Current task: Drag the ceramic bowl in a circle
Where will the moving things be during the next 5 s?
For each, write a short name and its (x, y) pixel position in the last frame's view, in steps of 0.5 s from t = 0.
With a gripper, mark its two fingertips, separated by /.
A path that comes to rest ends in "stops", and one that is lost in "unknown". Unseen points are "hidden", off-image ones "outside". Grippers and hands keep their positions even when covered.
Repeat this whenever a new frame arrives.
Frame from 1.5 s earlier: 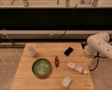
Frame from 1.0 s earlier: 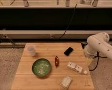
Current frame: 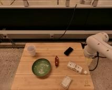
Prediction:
robot's right gripper: (87, 65)/(83, 52) (81, 65)/(76, 52) (77, 65)/(71, 52) (75, 65)/(68, 53) (72, 64)/(64, 53) (69, 64)/(60, 55) (67, 65)/(56, 56) (64, 65)/(53, 56) (63, 66)/(52, 58) (61, 67)/(50, 60) (60, 68)/(49, 62)

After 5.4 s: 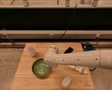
green ceramic bowl: (41, 68) (41, 68) (41, 68) (41, 68) (41, 68) (41, 68) (41, 68) (41, 68) (41, 68) (41, 68) (39, 67)
robot's right gripper: (59, 70)/(48, 64) (58, 72)/(46, 66) (57, 72)/(46, 67) (57, 72)/(45, 67) (56, 72)/(45, 67) (56, 72)/(44, 68) (55, 72)/(43, 68) (54, 72)/(43, 68) (54, 72)/(42, 69) (51, 72)/(44, 70) (47, 70)/(46, 69)

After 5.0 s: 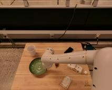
green ceramic bowl: (39, 67) (39, 66) (38, 66) (38, 66) (38, 66) (37, 67) (37, 67) (36, 66) (37, 65) (38, 65) (38, 66)
robot's right gripper: (47, 70)/(46, 69) (47, 69)/(46, 69) (47, 68)/(46, 67) (47, 69)/(46, 68) (47, 69)/(46, 69) (46, 69)/(45, 69) (46, 68)/(44, 68) (45, 67)/(44, 67) (46, 66)/(44, 66) (46, 67)/(45, 66) (46, 68)/(45, 67)

